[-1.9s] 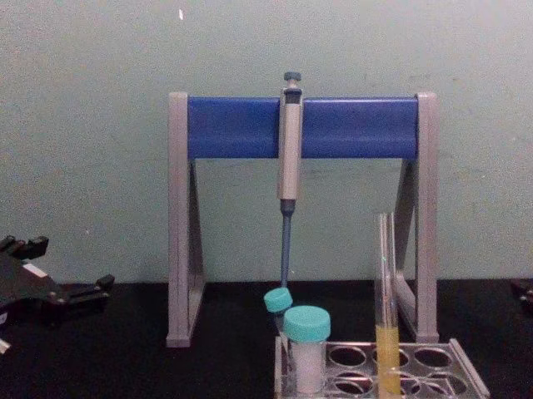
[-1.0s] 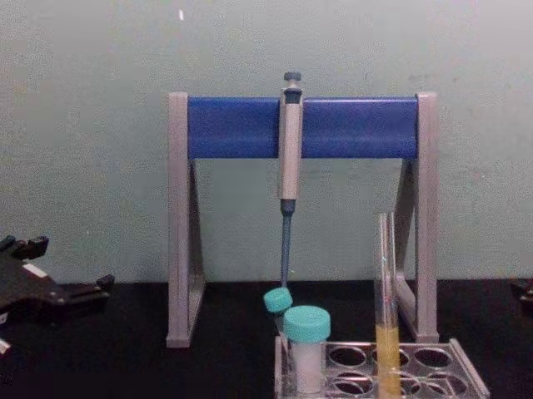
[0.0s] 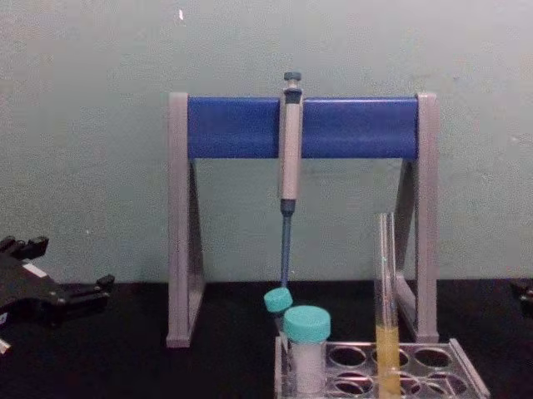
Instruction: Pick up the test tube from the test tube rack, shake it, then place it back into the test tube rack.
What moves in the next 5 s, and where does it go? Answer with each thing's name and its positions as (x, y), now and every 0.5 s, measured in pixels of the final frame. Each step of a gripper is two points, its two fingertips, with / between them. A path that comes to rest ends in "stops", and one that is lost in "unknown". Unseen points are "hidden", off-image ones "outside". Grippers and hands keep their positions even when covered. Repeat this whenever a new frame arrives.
robot's right gripper: (519, 286)/outside (519, 286)/outside (519, 286)/outside (511, 288)/outside (466, 287)/(525, 259) (430, 298)/(481, 276) (381, 290)/(427, 270) (351, 290)/(396, 270) (349, 288)/(393, 269) (357, 283)/(384, 272) (368, 279)/(379, 275)

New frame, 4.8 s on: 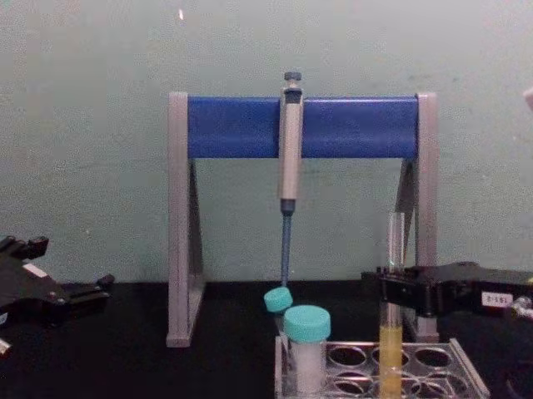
glass test tube with yellow liquid: (391, 311) (392, 308) (392, 305) (393, 278) (396, 195) (379, 175) (412, 185) (409, 191) (372, 180) (385, 172) (404, 172)
robot's right gripper: (366, 280)/(380, 274) (368, 280)/(379, 275) (366, 275)/(377, 270) (367, 242)/(378, 237) (370, 160)/(381, 154) (355, 143)/(366, 138) (397, 149)/(409, 144) (382, 162)/(394, 157) (338, 142)/(349, 137) (371, 139)/(382, 135) (376, 136)/(388, 133)

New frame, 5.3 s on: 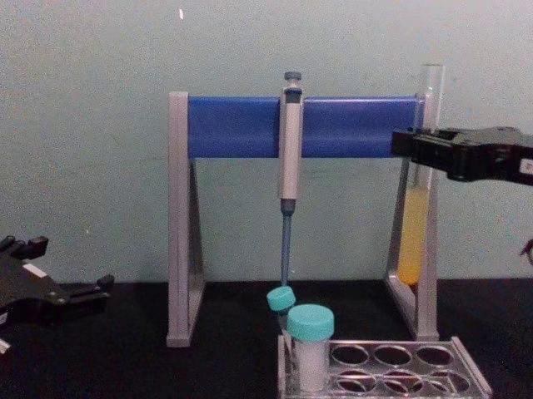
glass test tube with yellow liquid: (420, 174) (404, 192) (374, 178) (393, 177) (412, 180) (403, 178) (386, 175) (370, 171) (381, 171) (383, 167) (395, 186)
robot's right gripper: (395, 138)/(407, 134) (377, 153)/(389, 149) (340, 141)/(352, 137) (370, 143)/(381, 139) (387, 142)/(399, 139) (403, 162)/(415, 157) (329, 143)/(340, 139) (349, 138)/(360, 134) (359, 138)/(371, 134) (361, 134)/(372, 130) (370, 146)/(381, 141)

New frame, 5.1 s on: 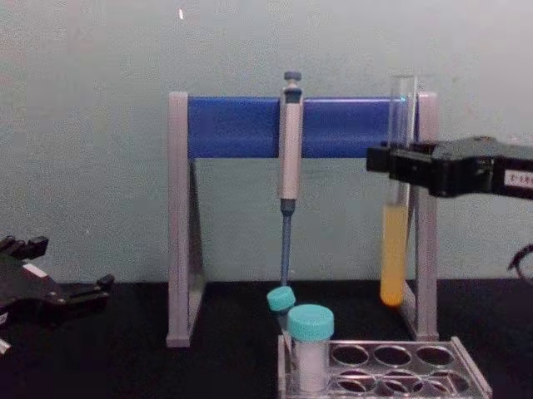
glass test tube with yellow liquid: (397, 190) (404, 230) (398, 247) (399, 272) (397, 297) (396, 308) (395, 313) (394, 313) (389, 311) stops
robot's right gripper: (372, 156)/(383, 151) (378, 194)/(389, 188) (372, 209)/(384, 204) (373, 235)/(384, 230) (374, 264)/(385, 258) (373, 278)/(384, 272) (371, 288)/(382, 281) (369, 291)/(383, 282) (356, 297)/(392, 275) (355, 298)/(400, 269) (428, 295)/(477, 266)

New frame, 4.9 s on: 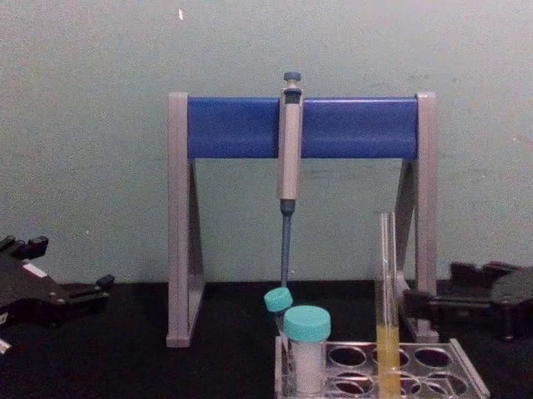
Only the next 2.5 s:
robot's right gripper: (409, 299)/(456, 269) (488, 301)/outside (495, 322)/outside (492, 340)/outside stops

